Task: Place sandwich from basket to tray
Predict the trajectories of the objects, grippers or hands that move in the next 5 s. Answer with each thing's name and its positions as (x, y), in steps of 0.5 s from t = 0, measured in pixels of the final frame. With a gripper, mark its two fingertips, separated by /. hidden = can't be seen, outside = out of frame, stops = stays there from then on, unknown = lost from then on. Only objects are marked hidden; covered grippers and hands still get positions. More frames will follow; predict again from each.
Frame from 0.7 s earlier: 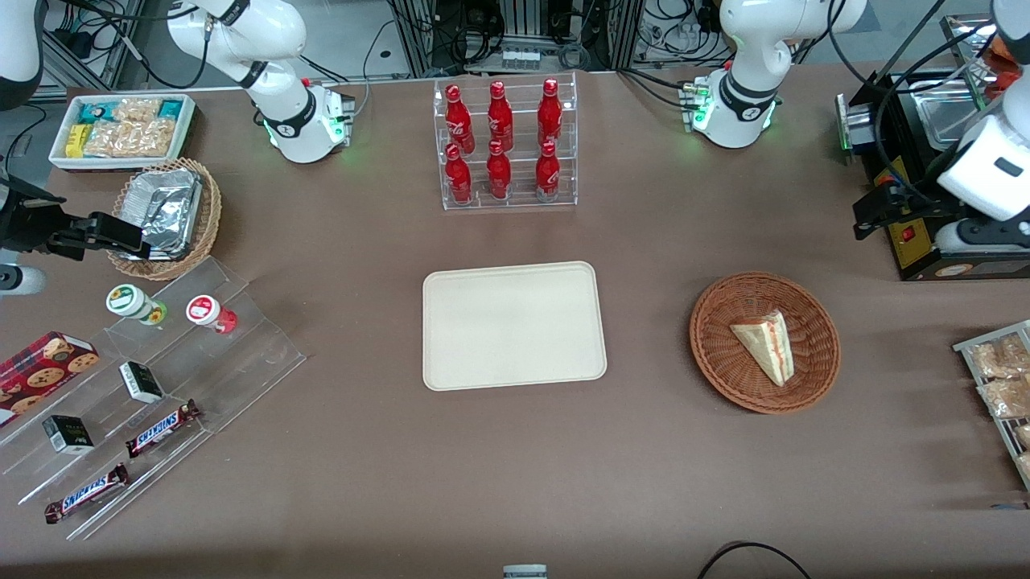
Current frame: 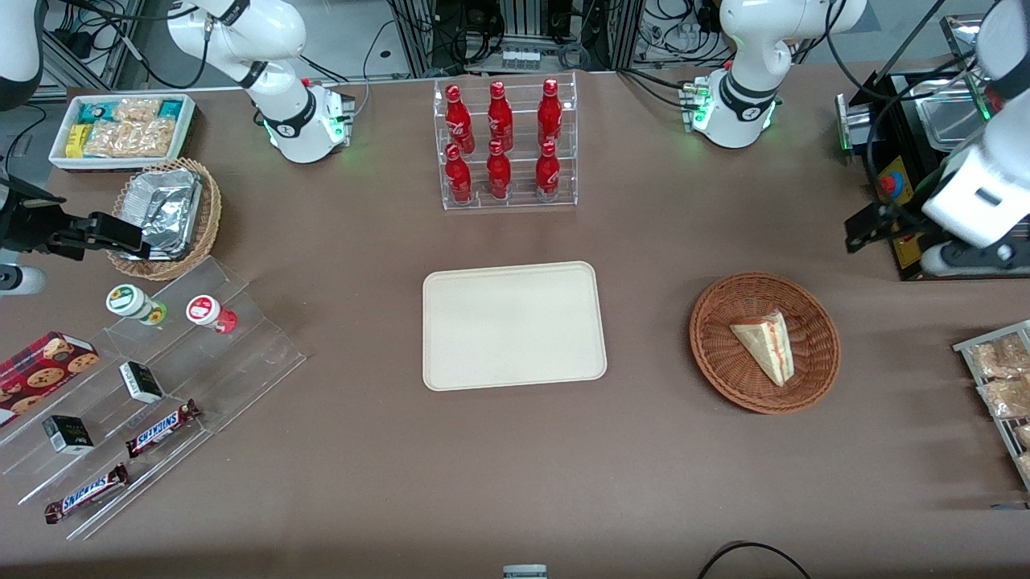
triangular sandwich: (768, 344) (768, 344) (768, 344) (768, 344) (768, 344) (768, 344) (768, 339) (715, 325) (595, 309) (514, 304) (508, 308)
gripper: (851, 249)/(916, 247) (806, 306)/(857, 295) (774, 332)/(811, 312) (752, 341)/(787, 320) (747, 340)/(781, 319) (750, 338)/(776, 322) (767, 330)/(776, 325) (721, 302)/(729, 299) (567, 264)/(575, 263) (512, 281)/(519, 280) (505, 290)/(512, 290)

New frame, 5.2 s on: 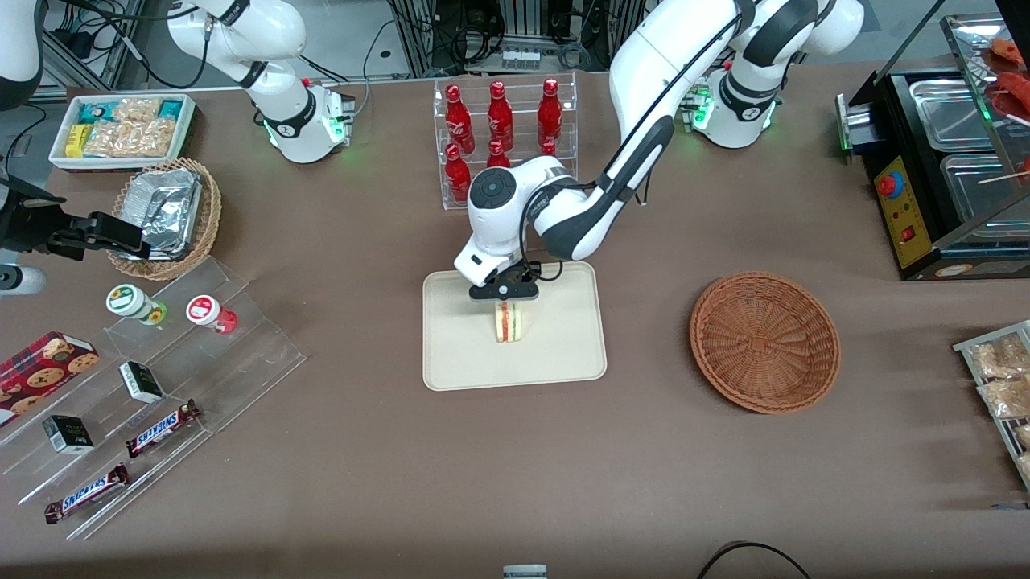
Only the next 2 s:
gripper: (500, 292)/(517, 291) (499, 295)/(543, 289) (568, 276)/(620, 264) (709, 252)/(769, 244) (813, 228)/(879, 224)

